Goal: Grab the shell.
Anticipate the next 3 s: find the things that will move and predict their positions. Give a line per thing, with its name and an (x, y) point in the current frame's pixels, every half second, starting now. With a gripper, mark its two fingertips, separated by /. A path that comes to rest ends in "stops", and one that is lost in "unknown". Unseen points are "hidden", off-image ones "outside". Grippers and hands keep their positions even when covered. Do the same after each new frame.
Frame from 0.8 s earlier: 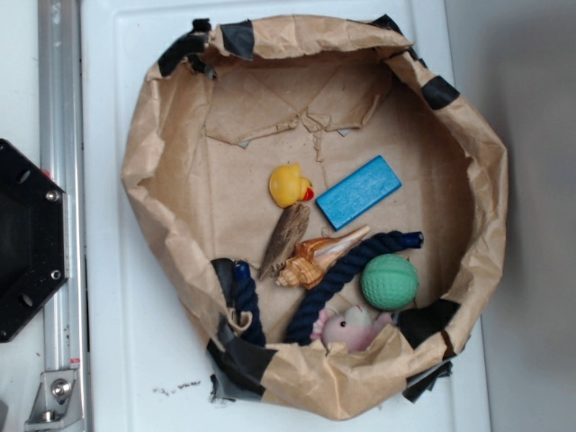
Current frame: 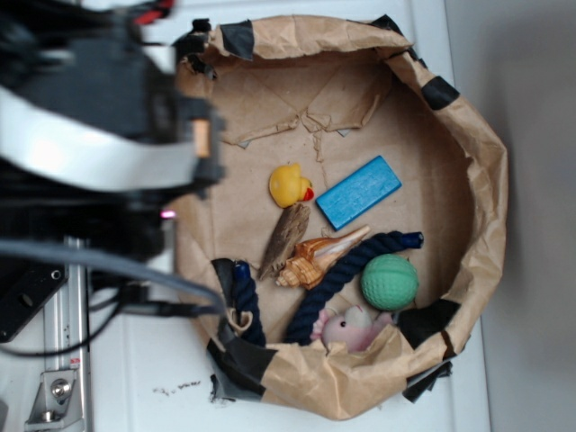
dark blue rope: (313, 290) (313, 290) (312, 292) (311, 293) (313, 290) (324, 288) (330, 286)
pink plush toy: (351, 330) (351, 331) (350, 332) (349, 333) (351, 337) (364, 333) (372, 330)
black robot gripper: (176, 121)/(176, 185) (289, 170)/(284, 232) (291, 209)/(287, 269) (282, 230)/(278, 288) (315, 243)/(301, 286) (331, 237)/(323, 275) (340, 234)/(337, 268)

